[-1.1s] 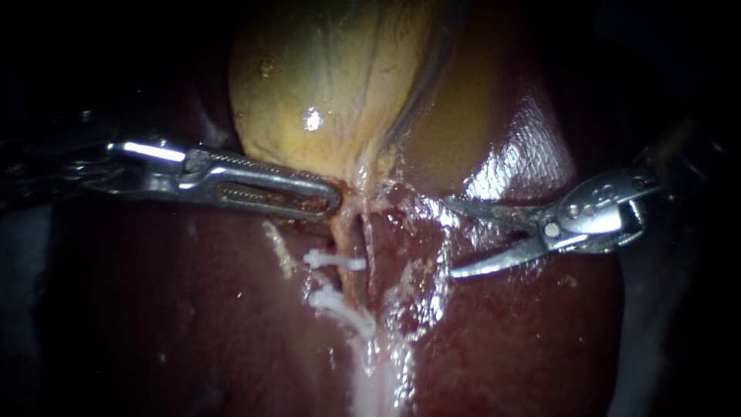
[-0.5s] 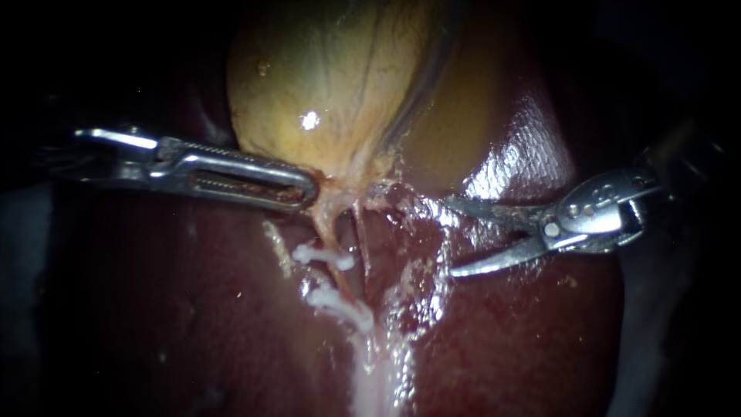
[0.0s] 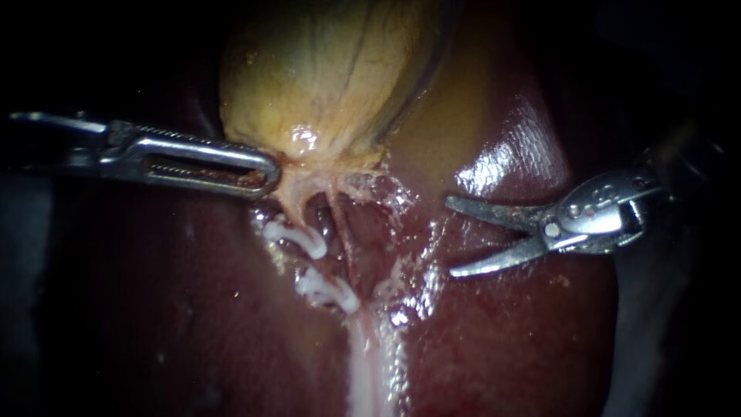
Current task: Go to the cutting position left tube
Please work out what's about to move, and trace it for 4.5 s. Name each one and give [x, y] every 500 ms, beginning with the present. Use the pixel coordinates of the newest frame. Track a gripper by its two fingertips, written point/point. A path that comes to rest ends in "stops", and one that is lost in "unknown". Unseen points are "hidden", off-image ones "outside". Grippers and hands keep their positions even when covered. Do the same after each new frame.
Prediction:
left gripper: [279, 169]/[276, 181] [277, 168]/[273, 180] [277, 168]/[273, 180] [278, 169]/[275, 180] [280, 169]/[277, 180] [288, 168]/[284, 179] [295, 166]/[291, 177] [303, 163]/[300, 175] [308, 164]/[305, 175] [310, 164]/[307, 176]
right gripper: [446, 200]/[449, 272] [439, 204]/[441, 276] [390, 222]/[387, 292] [356, 235]/[350, 302] [327, 246]/[317, 310] [320, 253]/[297, 309] [313, 260]/[277, 308] [305, 262]/[254, 302] [291, 260]/[239, 296] [288, 259]/[236, 294]

